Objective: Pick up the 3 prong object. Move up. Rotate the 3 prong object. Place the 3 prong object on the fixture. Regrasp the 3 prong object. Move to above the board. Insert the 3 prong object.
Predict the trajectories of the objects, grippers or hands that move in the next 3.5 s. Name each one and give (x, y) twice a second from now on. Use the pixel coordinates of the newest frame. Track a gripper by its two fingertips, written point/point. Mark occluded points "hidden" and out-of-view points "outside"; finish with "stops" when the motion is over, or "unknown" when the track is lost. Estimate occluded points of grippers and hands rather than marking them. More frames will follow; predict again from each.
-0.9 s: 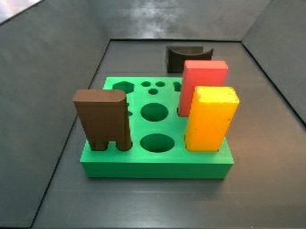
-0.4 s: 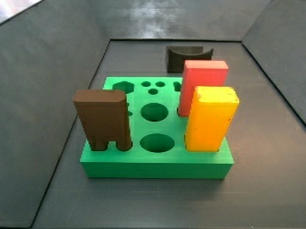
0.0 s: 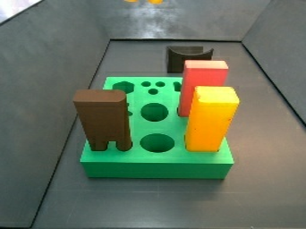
orange three-prong object: (143, 0) (141, 1) (154, 14) (150, 39) (149, 54) (151, 60) (154, 64) (144, 73)
green board with holes: (157, 125) (157, 125) (157, 125) (157, 125) (157, 125) (157, 125) (155, 124) (150, 122)
red rectangular block: (202, 88) (202, 88) (202, 88) (202, 88) (202, 88) (202, 88) (200, 87) (193, 84)
yellow rectangular block: (211, 118) (211, 118) (211, 118) (211, 118) (211, 118) (211, 118) (209, 116) (203, 112)
gripper: outside outside (171, 6)/(147, 2) (161, 44)/(143, 38) (158, 57)/(143, 50) (156, 64)/(146, 55) (157, 68)/(150, 60) (145, 83)/(140, 75)

